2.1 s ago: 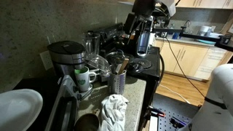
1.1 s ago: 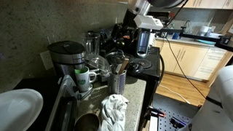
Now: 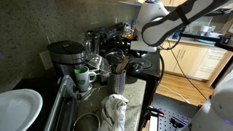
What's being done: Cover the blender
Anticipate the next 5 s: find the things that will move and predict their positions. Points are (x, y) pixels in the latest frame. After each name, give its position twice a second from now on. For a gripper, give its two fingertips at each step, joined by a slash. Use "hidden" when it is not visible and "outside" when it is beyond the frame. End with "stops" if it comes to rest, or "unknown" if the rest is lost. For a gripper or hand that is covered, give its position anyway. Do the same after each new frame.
black blender lid: (135, 68) (135, 68) (135, 68) (135, 68) (135, 68) (135, 68) (134, 67) (129, 58) (126, 47) (124, 36) (122, 35)
gripper: (139, 56)/(128, 55) (139, 59)/(127, 55) (139, 65)/(130, 59) (137, 68)/(130, 61) (135, 70)/(129, 64) (134, 69)/(131, 66) (133, 67)/(130, 64) (130, 57)/(125, 55) (128, 45)/(122, 44) (125, 34)/(119, 34) (127, 33)/(121, 33)

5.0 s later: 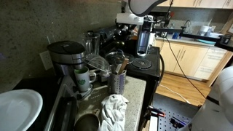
black blender lid: (122, 35) (119, 33) (110, 31) (101, 29) (96, 28) (96, 28) (97, 30) (99, 33) (97, 33) (92, 32) (89, 32)
gripper: (127, 33)/(121, 33) (124, 31)/(118, 31) (114, 26)/(108, 26) (107, 28)/(101, 27) (103, 25)/(97, 25) (102, 25)/(96, 25) (102, 27)/(96, 27) (105, 29)/(99, 29) (102, 30)/(97, 30) (96, 29)/(91, 29) (94, 29)/(89, 29)

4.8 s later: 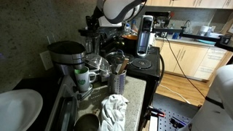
gripper: (95, 29)/(89, 29) (94, 28)/(88, 28) (93, 25)/(88, 25) (94, 26)/(89, 26) (95, 28)/(89, 27) (94, 29)/(88, 28) (96, 28)/(91, 28) (101, 28)/(96, 27) (102, 29)/(94, 28) (103, 26)/(92, 25) (115, 21)/(104, 22)

